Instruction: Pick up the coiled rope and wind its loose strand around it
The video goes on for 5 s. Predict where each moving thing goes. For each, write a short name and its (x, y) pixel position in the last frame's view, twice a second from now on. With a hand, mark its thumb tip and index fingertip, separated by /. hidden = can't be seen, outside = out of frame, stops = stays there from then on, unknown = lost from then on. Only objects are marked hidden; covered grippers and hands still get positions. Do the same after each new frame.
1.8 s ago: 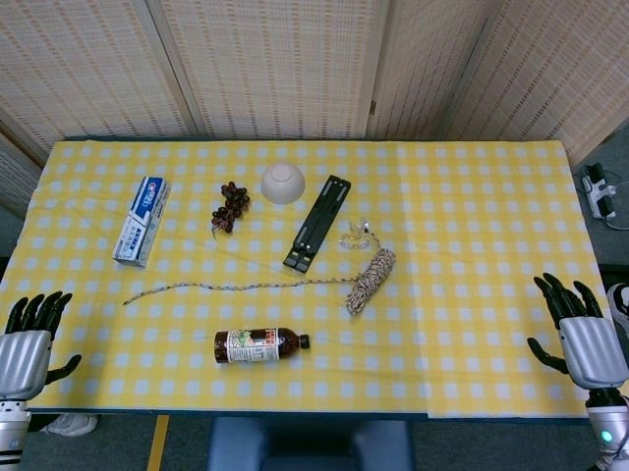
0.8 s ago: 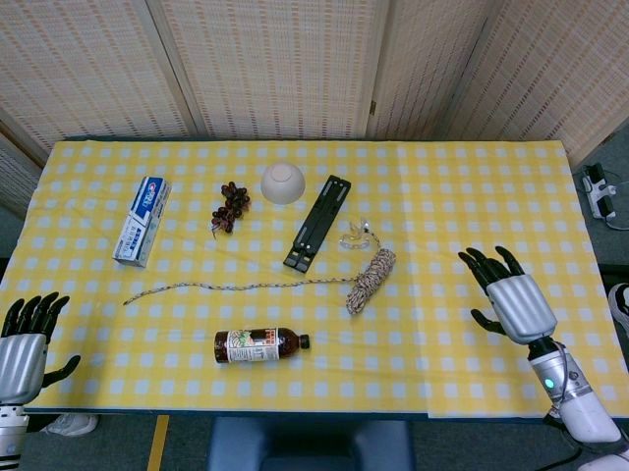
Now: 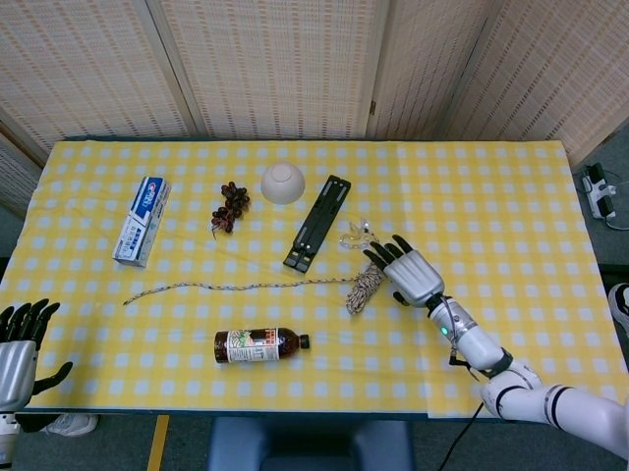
coiled speckled rope: (368, 281) (368, 281) (365, 281) (365, 282) (362, 283) (359, 281) (357, 281) (356, 283) stops
left robot hand: (71, 363)/(59, 303) (70, 364)/(59, 305) (70, 364)/(60, 307) (71, 362)/(62, 305) (107, 332)/(107, 286) (144, 305)/(149, 274) (155, 297)/(158, 279) (161, 297)/(163, 281) (165, 295)/(167, 284) (164, 293)/(166, 287) (164, 286)/(166, 280)
right robot hand: (394, 293)/(364, 251) (382, 292)/(357, 259) (377, 290)/(359, 266) (377, 289)/(364, 268) (376, 289)/(364, 268) (375, 287)/(363, 267) (373, 287)/(360, 266) (372, 289)/(359, 267) (373, 290)/(360, 268) (374, 291)/(361, 269) (367, 294)/(357, 272)

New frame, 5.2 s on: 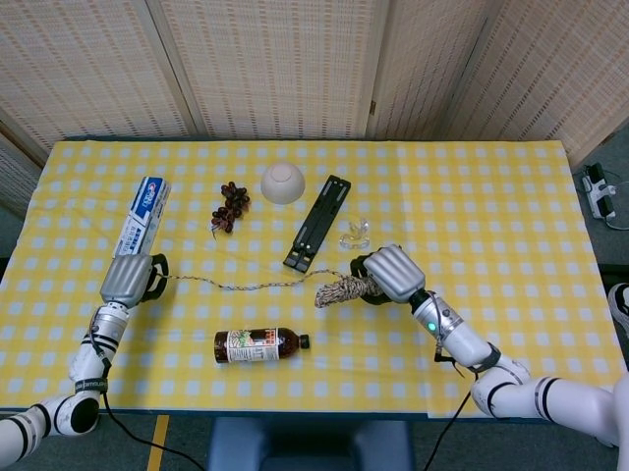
coiled speckled rope: (351, 287) (312, 305) (279, 308) (273, 276) (280, 250) (296, 243) (308, 255) (294, 292) (278, 310) (264, 306) (257, 281)
left robot hand: (165, 280)/(166, 274) (205, 255)/(207, 249) (249, 270)/(252, 264) (249, 295)/(252, 289) (227, 308)/(230, 303) (199, 298)/(201, 292) (175, 274)/(177, 268) (185, 247)/(188, 241) (232, 243)/(236, 237) (256, 258)/(260, 252) (249, 280)/(252, 274)
right robot hand: (362, 295)/(354, 273) (323, 312)/(317, 289) (288, 317)/(284, 295) (275, 289)/(280, 265) (279, 265)/(291, 236) (296, 263)/(307, 227) (314, 279)/(319, 237) (303, 309)/(303, 276) (289, 326)/(284, 294) (272, 323)/(271, 291) (262, 300)/(267, 267)

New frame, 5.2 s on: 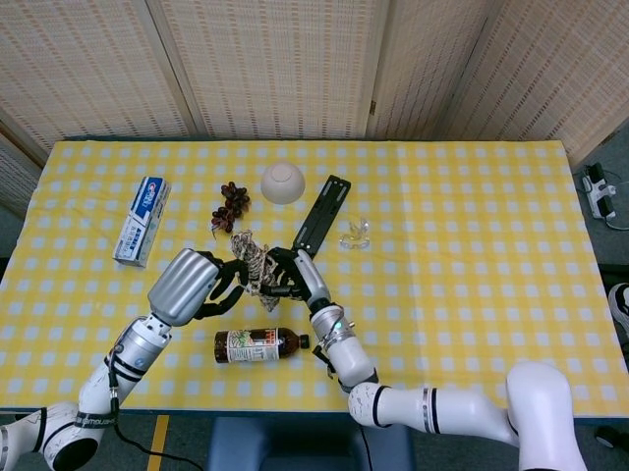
coiled speckled rope: (257, 270) (283, 243) (293, 243) (283, 263) (268, 289) (258, 302) (256, 299) (255, 283) (251, 266) (261, 253) (274, 252)
left robot hand: (242, 288)/(245, 283) (203, 284)/(205, 278) (182, 273)/(184, 267) (195, 263)/(197, 257) (226, 259)/(229, 253) (245, 257)/(248, 251) (255, 266)/(259, 259) (256, 282)/(258, 274) (258, 288)/(259, 279) (244, 277)/(246, 272) (231, 278)/(239, 251)
right robot hand: (259, 289)/(267, 256) (277, 259)/(295, 230) (285, 257)/(304, 227) (280, 279)/(291, 245) (269, 304)/(271, 272) (265, 315)/(265, 286) (260, 312)/(265, 285) (256, 299)/(260, 274) (261, 289)/(259, 256) (259, 269)/(274, 240) (271, 265)/(286, 236)

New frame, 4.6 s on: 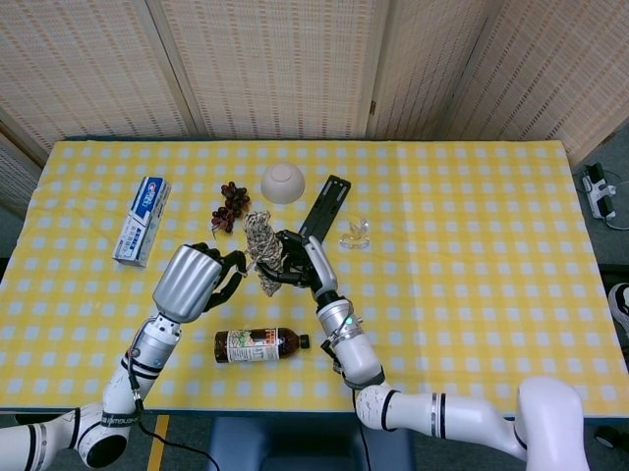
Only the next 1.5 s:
coiled speckled rope: (264, 251) (276, 252) (295, 254) (307, 260)
left robot hand: (240, 275)/(243, 270) (229, 279)/(239, 246) (200, 277)/(209, 230) (146, 282)/(149, 236)
right robot hand: (258, 264)/(277, 237) (274, 265)/(288, 236) (298, 269)/(306, 237) (311, 275)/(318, 242)

